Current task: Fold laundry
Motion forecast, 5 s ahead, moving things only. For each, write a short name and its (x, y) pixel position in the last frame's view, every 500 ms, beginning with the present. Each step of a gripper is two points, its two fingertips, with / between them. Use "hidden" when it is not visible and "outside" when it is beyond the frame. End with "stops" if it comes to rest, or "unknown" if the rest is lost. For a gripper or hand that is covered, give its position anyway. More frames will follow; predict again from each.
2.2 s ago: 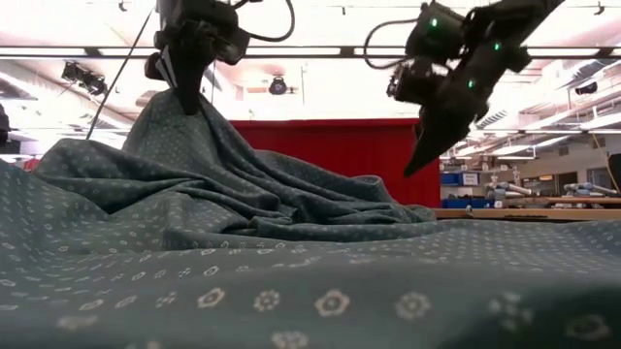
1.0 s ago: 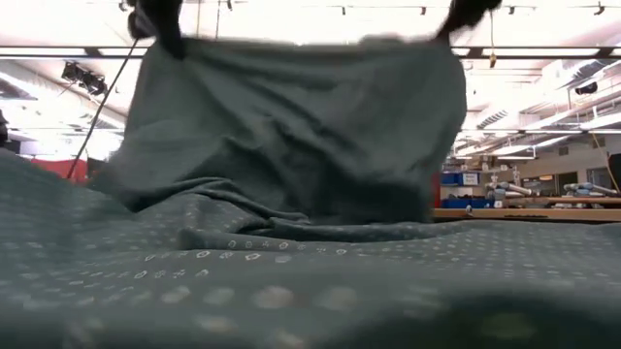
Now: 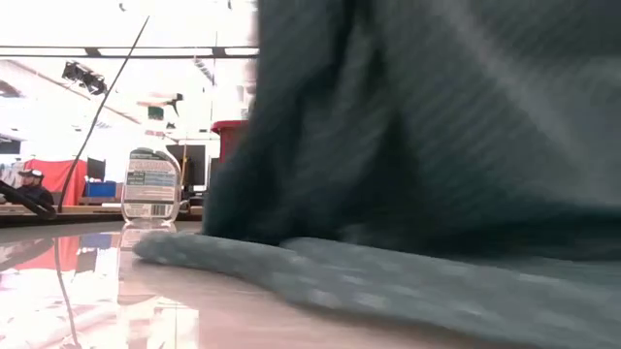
teal patterned gown: (417, 160) (417, 160) (367, 160) (342, 164) (326, 169) (310, 174) (505, 179) (471, 165) (394, 203) (368, 229) (378, 247)
robot's left gripper: outside outside outside outside outside outside outside outside (222, 20)/(222, 20) (143, 140)/(149, 145) (149, 133)/(156, 138)
robot's right gripper: outside outside outside outside outside outside outside outside (391, 77)/(391, 77) (356, 139)/(361, 138) (366, 110)/(377, 123)

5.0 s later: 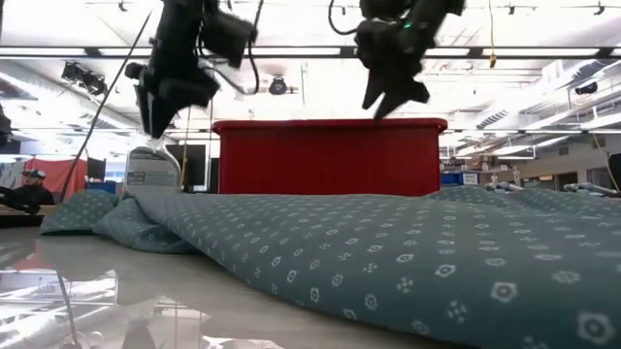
teal patterned gown: (378, 247) (383, 252) (388, 221) (388, 223) (388, 224) (355, 219) (301, 208) (309, 229) (318, 233) (309, 234) (302, 230)
robot's left gripper: (149, 133)/(156, 138) (256, 163)/(261, 160) (213, 188)/(217, 188) (186, 159)/(181, 153) (199, 211)/(190, 208) outside (146, 41)/(143, 37) outside (295, 148)/(295, 147) (183, 226)/(183, 226) (198, 158)/(198, 158)
robot's right gripper: (366, 110)/(377, 123) (509, 228)/(516, 230) (510, 191)/(516, 189) (466, 125)/(472, 138) (419, 218)/(424, 225) (614, 50)/(608, 61) (485, 190)/(485, 191) (526, 239)/(526, 240) (515, 194)/(516, 195) (487, 187)/(487, 187) (516, 236)/(516, 236)

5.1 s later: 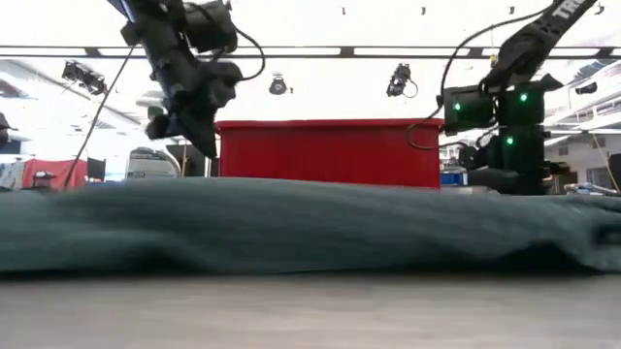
teal patterned gown: (301, 230) (296, 228) (291, 238) (286, 242) (290, 238) stops
robot's left gripper: (215, 159)/(215, 159) (216, 180)/(217, 180) (51, 234)/(51, 234) (103, 187)/(103, 187) (106, 224)/(106, 224) (184, 79)/(186, 74) outside (53, 7)/outside outside outside outside
robot's right gripper: (524, 235)/(524, 235) (464, 178)/(464, 179) (547, 218)/(547, 219) (595, 258)/(595, 258) outside (428, 71)/(429, 90) outside (508, 5)/(499, 41) (471, 47)/(457, 68) (502, 73)/(484, 96) outside/(612, 157)

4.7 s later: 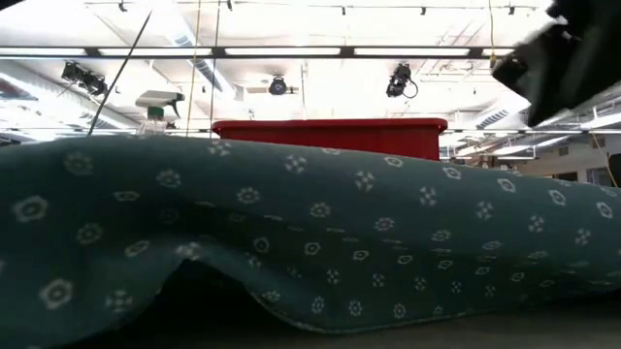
teal patterned gown: (291, 238) (291, 238) (291, 238) (292, 238) (296, 221) (315, 145) (306, 172) (296, 198) (286, 225) stops
robot's left gripper: outside outside outside outside outside outside (27, 90)/(22, 82) (72, 88)/(61, 64) outside outside outside
robot's right gripper: (567, 119)/(531, 135) outside outside outside outside outside outside outside outside outside outside

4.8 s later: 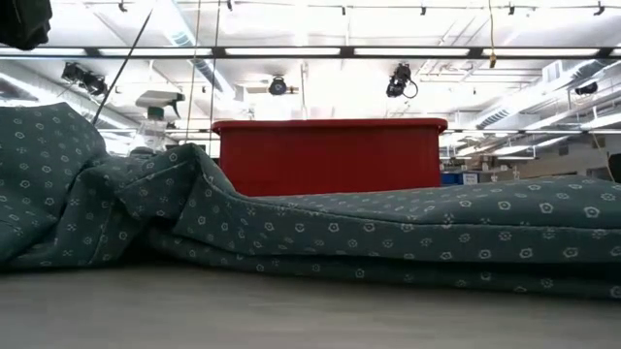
teal patterned gown: (286, 225) (291, 218) (277, 231) (277, 231) (277, 231) (277, 231) (277, 231) (277, 231) (279, 237) (295, 207) (302, 173)
robot's left gripper: outside outside outside outside (123, 90)/(126, 60) (143, 137)/(155, 113) (141, 111)/(116, 56) (121, 29)/outside (58, 82)/outside outside outside
robot's right gripper: outside outside outside outside outside/(619, 156) outside outside outside outside outside outside

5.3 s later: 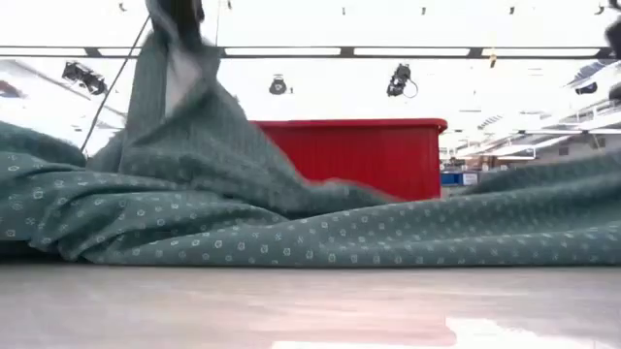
teal patterned gown: (281, 199) (291, 223) (291, 223) (292, 223) (299, 223) (305, 223) (310, 224) (310, 228) (310, 232) stops
robot's left gripper: (200, 55)/(200, 55) (194, 85)/(198, 77) (97, 70)/(101, 40) outside outside outside outside outside (156, 122)/(173, 104) (162, 161)/(185, 151) (205, 128)/(217, 111)
robot's right gripper: outside outside outside outside outside outside outside outside outside (416, 90)/(422, 115) (326, 117)/(338, 137)

